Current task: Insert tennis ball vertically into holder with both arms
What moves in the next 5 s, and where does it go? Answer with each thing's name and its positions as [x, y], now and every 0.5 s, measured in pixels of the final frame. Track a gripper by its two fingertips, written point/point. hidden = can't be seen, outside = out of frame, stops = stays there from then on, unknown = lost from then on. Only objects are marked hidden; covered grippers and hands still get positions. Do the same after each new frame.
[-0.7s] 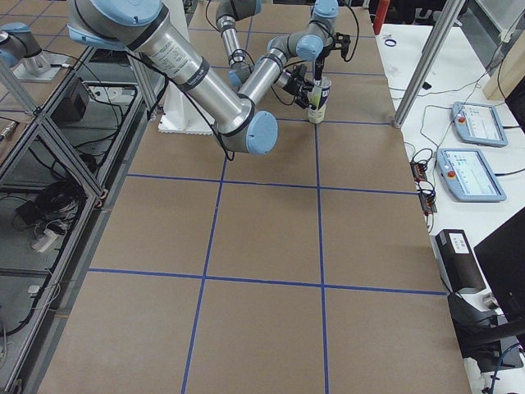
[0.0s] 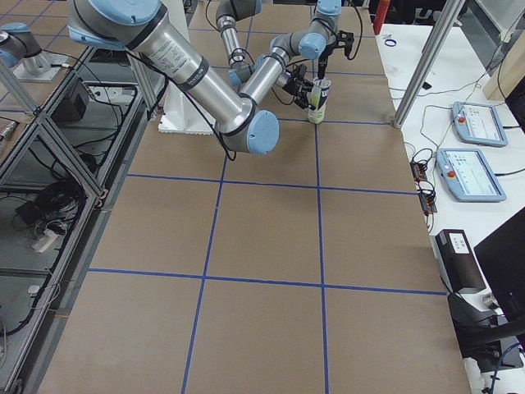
robot's left gripper: [317, 98]/[313, 111] [310, 98]/[305, 110] [294, 84]/[287, 95] [304, 56]/[298, 67] [321, 24]/[315, 34] [317, 3]/[311, 11] outside/[303, 3] outside/[302, 0] outside/[303, 0] outside outside
robot's right gripper: [324, 61]/[322, 79] [331, 57]/[328, 75] [339, 57]/[335, 76] [346, 87]/[344, 107] [348, 143]/[351, 165] [336, 204]/[342, 228] [308, 250]/[314, 277] [306, 258]/[311, 286] [294, 250]/[296, 280] [294, 241]/[292, 270] [294, 238]/[293, 267]

